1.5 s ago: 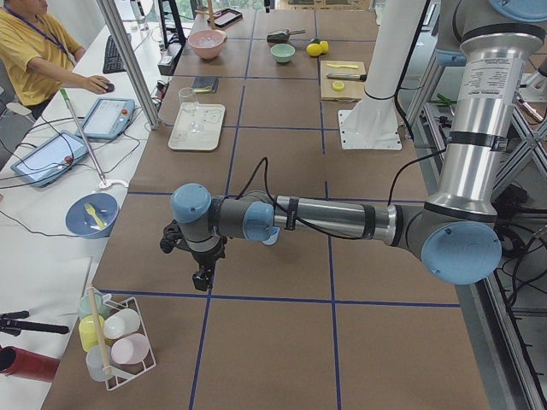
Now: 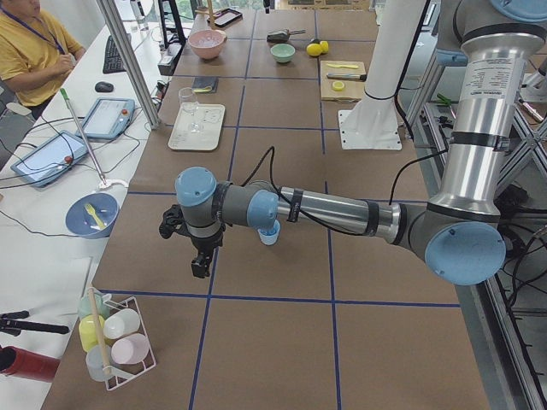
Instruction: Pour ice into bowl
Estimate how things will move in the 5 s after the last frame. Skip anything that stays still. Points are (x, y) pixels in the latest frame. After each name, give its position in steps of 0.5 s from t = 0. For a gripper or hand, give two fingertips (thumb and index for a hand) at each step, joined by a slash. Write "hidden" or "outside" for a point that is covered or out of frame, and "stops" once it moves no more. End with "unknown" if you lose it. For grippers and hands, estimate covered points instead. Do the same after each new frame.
green bowl: (283, 53) (283, 53) (283, 53) (283, 53) (281, 53) (279, 54) (278, 57) (276, 79) (274, 101) (277, 120) (283, 138)
hand on the left: (68, 56)/(74, 61) (66, 60)/(71, 65) (63, 65)/(69, 69) stops
robot's left gripper: (206, 275)/(219, 247) (206, 270)/(219, 243) (207, 268)/(220, 241) (207, 268)/(220, 241) (207, 268)/(220, 242) (207, 269)/(220, 242) (207, 268)/(220, 242) (207, 265)/(220, 239) (212, 250)/(226, 225) (221, 218)/(235, 195) (230, 218)/(244, 196)
robot's right gripper: (267, 16)/(265, 10) (267, 21)/(265, 15) (270, 36)/(268, 31) (276, 43)/(275, 38) (282, 50)/(282, 44) (284, 53)/(283, 49) (277, 53)/(277, 53) (270, 68)/(271, 68) (276, 103)/(276, 103) (283, 128)/(283, 128) (289, 134)/(290, 133)

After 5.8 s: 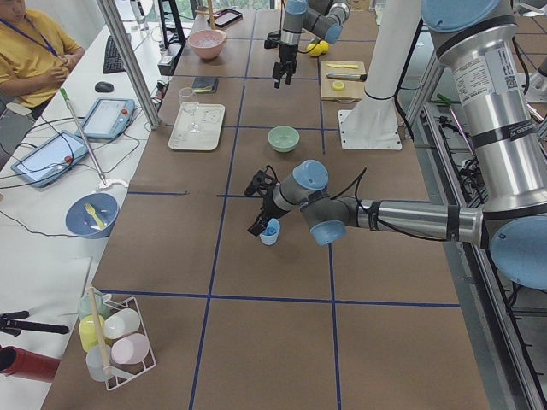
robot's left gripper: (250, 231)/(262, 212) (263, 230)/(273, 211) (271, 233)/(278, 213) (276, 237)/(280, 216) (280, 238)/(283, 217) (279, 239)/(283, 219) (278, 243)/(281, 223) (268, 246)/(270, 226) (263, 245)/(264, 225) (258, 245)/(259, 225) (255, 244)/(256, 226)

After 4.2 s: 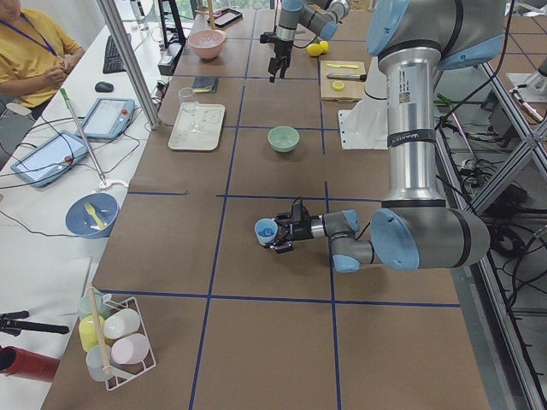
light blue cup: (266, 231) (263, 230) (261, 228) (258, 195) (256, 165) (261, 155) (266, 146) (270, 139) (272, 140) (276, 139) (280, 138)
robot's left gripper: (261, 246)/(262, 226) (257, 245)/(258, 225) (253, 242)/(254, 227) (249, 212)/(254, 199) (246, 165)/(252, 156) (248, 145)/(255, 144) (257, 139)/(264, 143) (260, 137)/(266, 146) (264, 133)/(270, 145) (269, 132)/(273, 146) (272, 131)/(276, 146)
robot's right gripper: (271, 85)/(280, 81) (271, 84)/(280, 80) (271, 84)/(280, 80) (270, 83)/(279, 79) (267, 81)/(276, 77) (265, 78)/(275, 74) (262, 75)/(272, 71) (261, 73)/(270, 68) (259, 70)/(269, 66) stops

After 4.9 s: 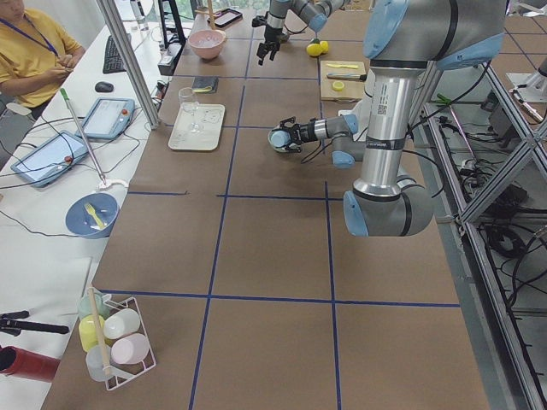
light blue cup: (279, 138) (280, 138) (280, 139) (281, 141) (281, 151) (280, 170) (279, 188) (279, 206) (278, 214) (275, 217) (271, 220)
robot's left gripper: (272, 132)/(275, 146) (273, 127)/(276, 142) (272, 131)/(277, 144) (271, 139)/(277, 146) (271, 157)/(277, 158) (272, 182)/(276, 177) (273, 203)/(275, 194) (273, 221)/(274, 210) (273, 227)/(273, 215) (268, 237)/(268, 224) (264, 235)/(264, 221)

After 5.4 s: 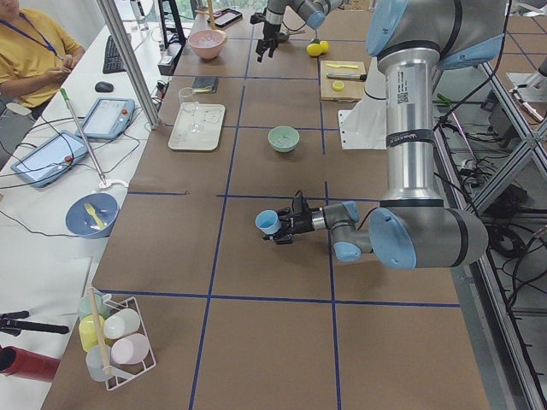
robot's left gripper: (262, 237)/(263, 223) (259, 238)/(259, 224) (258, 242)/(258, 228) (259, 243)/(259, 227) (260, 240)/(262, 222) (267, 242)/(274, 226) (284, 228)/(298, 216) (282, 239)/(301, 233) (250, 264)/(273, 264) (223, 270)/(248, 267) (221, 268)/(247, 264)
robot's right gripper: (259, 65)/(269, 60) (259, 65)/(269, 61) (259, 65)/(269, 61) (259, 65)/(269, 60) (259, 64)/(269, 60) (259, 63)/(269, 59) (260, 62)/(270, 58) (262, 64)/(271, 60) (274, 79)/(283, 75) (281, 112)/(289, 106) (274, 134)/(283, 128)

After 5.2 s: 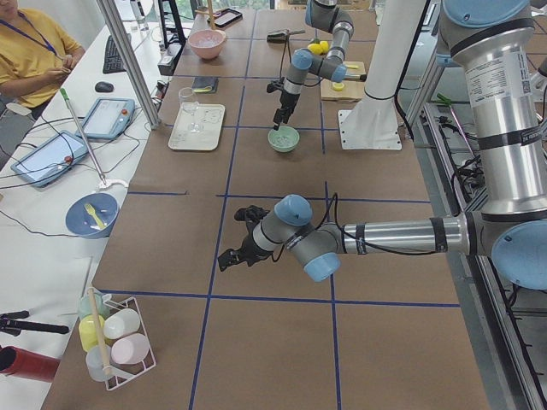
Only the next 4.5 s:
green bowl: (283, 138) (280, 131) (275, 115) (271, 84) (274, 70) (277, 62) (278, 59) stops
robot's left gripper: (221, 267)/(246, 263) (221, 266)/(246, 262) (221, 265)/(247, 261) (222, 262)/(247, 259) (223, 259)/(249, 256) (224, 258)/(249, 255) (225, 258)/(250, 254) (227, 260)/(251, 253) (216, 265)/(236, 244) (215, 273)/(223, 244)
robot's right gripper: (275, 136)/(283, 130) (281, 137)/(284, 135) (281, 115)/(282, 115) (276, 83)/(277, 83) (278, 63)/(278, 62) (280, 54)/(280, 53) (280, 54)/(281, 53) (272, 38)/(276, 34) (261, 12)/(262, 6) (262, 1)/outside

